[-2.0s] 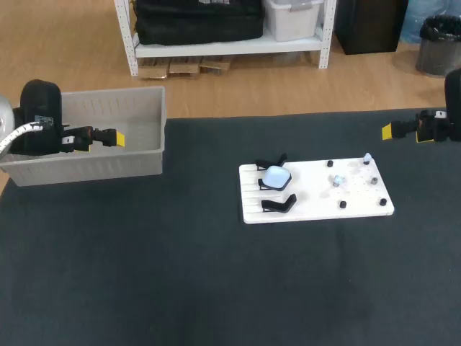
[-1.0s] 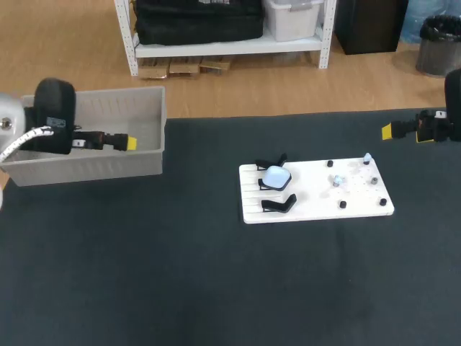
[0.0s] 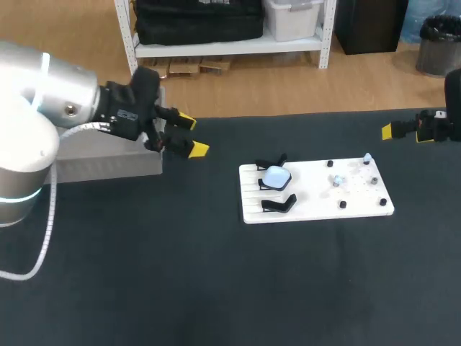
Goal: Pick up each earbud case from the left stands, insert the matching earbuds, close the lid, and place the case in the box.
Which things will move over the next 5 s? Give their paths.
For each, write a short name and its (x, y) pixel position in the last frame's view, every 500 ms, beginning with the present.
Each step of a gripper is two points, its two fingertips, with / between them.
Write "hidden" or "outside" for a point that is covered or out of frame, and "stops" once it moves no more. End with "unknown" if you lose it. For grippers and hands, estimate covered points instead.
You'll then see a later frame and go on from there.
robot's left gripper: (193, 125)/(205, 149) (219, 141)/(224, 168) (235, 151)/(237, 180) (246, 164)/(248, 184) (258, 169)/(260, 184) (264, 170)/(266, 186) (268, 172)/(269, 185) (269, 172)/(271, 185) (271, 171)/(272, 184) (273, 174)/(274, 186) (274, 176)/(274, 183)

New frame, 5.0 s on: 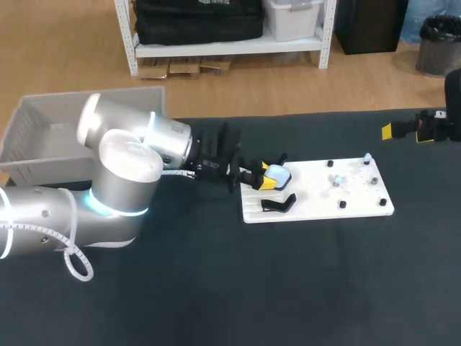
light blue earbud case: (277, 177) (271, 151) (267, 140) (267, 140) (270, 145) (273, 150) stops
robot's left gripper: (274, 176)/(274, 183) (270, 151)/(270, 158) (265, 140)/(267, 148) (265, 140)/(267, 148) (266, 150)/(268, 159) (272, 152)/(273, 161) stops
robot's right gripper: (385, 137)/(417, 139) (385, 137)/(417, 139) (385, 137)/(417, 139) (385, 137)/(417, 139) (384, 137)/(416, 140) (363, 158)/(392, 155) (341, 164)/(370, 159) (304, 170)/(335, 163) (282, 167)/(313, 161) (279, 162)/(308, 158) (276, 161)/(306, 157)

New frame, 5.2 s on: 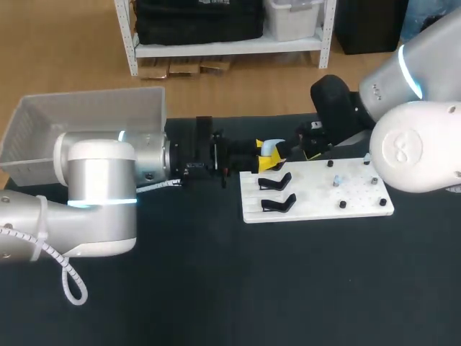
robot's right gripper: (276, 161)/(306, 157) (278, 157)/(309, 154) (279, 139)/(310, 136) (324, 138)/(359, 128) (351, 161)/(389, 144) (358, 165)/(381, 154) (363, 163)/(380, 157) (365, 162)/(375, 158) (366, 162)/(375, 158) stops

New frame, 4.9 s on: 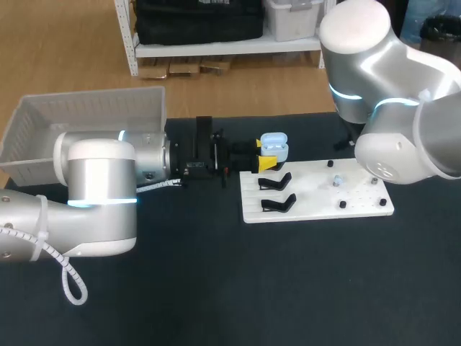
light blue earbud: hidden hidden hidden (358, 137) (342, 137) (330, 136) (308, 132) (297, 134) (291, 140) (289, 135) (286, 136)
robot's right gripper: (368, 163)/(377, 160) (369, 163)/(376, 161) (369, 156)/(376, 153) (356, 138)/(364, 135) (337, 144)/(345, 140) (330, 142)/(339, 140) (302, 139)/(311, 139) (292, 134)/(301, 134) (292, 142)/(300, 143) (288, 137)/(296, 139) (287, 137)/(294, 139)

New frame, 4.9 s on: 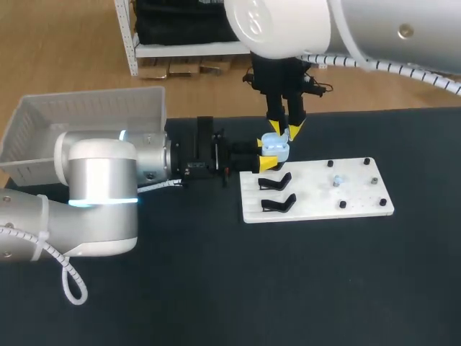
light blue earbud: (286, 135) (287, 139) (286, 142) (286, 143) (286, 144) (285, 146) (285, 148) stops
robot's right gripper: (287, 136)/(294, 138) (287, 141)/(294, 143) (286, 144)/(294, 146) (285, 145)/(293, 147) (285, 146)/(293, 148) (285, 147)/(293, 148) (285, 149)/(292, 150) (277, 147)/(291, 151) (303, 128)/(323, 133) (335, 142)/(358, 149) (330, 160)/(356, 169)

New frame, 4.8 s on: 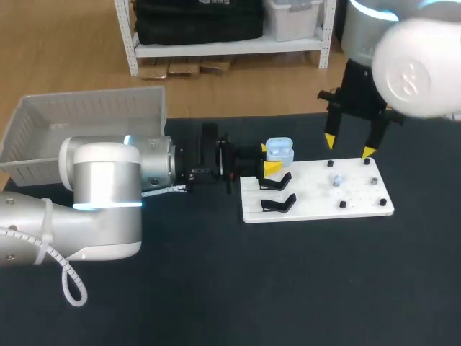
light blue earbud: (338, 180) (338, 180) (338, 180) (338, 180) (338, 180) (338, 180) (338, 180) (339, 177) (341, 154) (333, 132) (320, 123)
robot's right gripper: (336, 149)/(363, 158) (331, 171)/(351, 178) (332, 178)/(353, 182) (333, 179)/(350, 183) (334, 181)/(347, 185) (333, 182)/(345, 185) (335, 182)/(344, 185) (336, 181)/(344, 184) (341, 158)/(349, 160) (331, 128)/(340, 130) (321, 126)/(330, 127)

